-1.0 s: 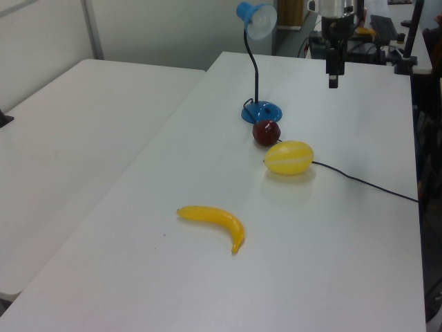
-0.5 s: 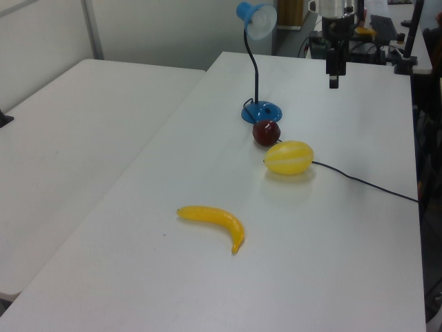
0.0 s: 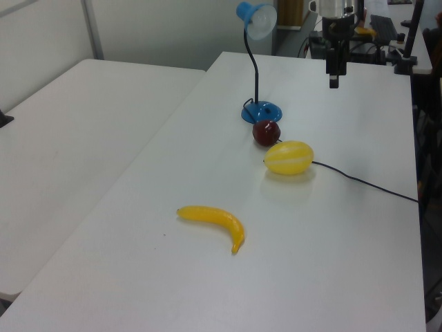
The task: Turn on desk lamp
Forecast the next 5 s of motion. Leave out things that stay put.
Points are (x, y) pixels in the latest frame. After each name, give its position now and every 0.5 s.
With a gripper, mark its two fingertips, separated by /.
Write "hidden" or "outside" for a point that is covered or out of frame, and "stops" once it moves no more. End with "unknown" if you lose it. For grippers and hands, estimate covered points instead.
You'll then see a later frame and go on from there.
gripper: (343, 76)/(335, 88) (339, 88)/(335, 93) (321, 90)/(321, 90) (301, 95)/(301, 95) (296, 99)/(296, 99) (288, 97)/(288, 97) (279, 100)/(279, 100) (276, 105)/(276, 105) (271, 104)/(271, 105) (268, 107)/(268, 107) (269, 109)/(268, 109)

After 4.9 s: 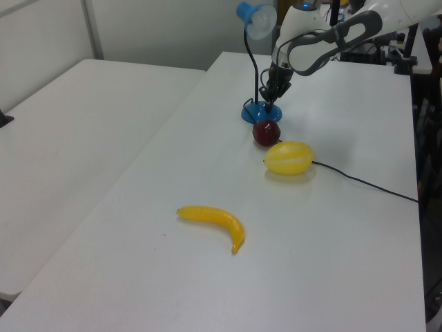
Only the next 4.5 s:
gripper: (269, 109)/(268, 109) (269, 109)/(268, 109) (267, 109)/(267, 109) (267, 109)/(267, 109) (266, 106)/(266, 106) (273, 103)/(272, 103) (286, 108)/(286, 108) (312, 108)/(306, 114) (320, 95)/(310, 109) (322, 91)/(312, 105)

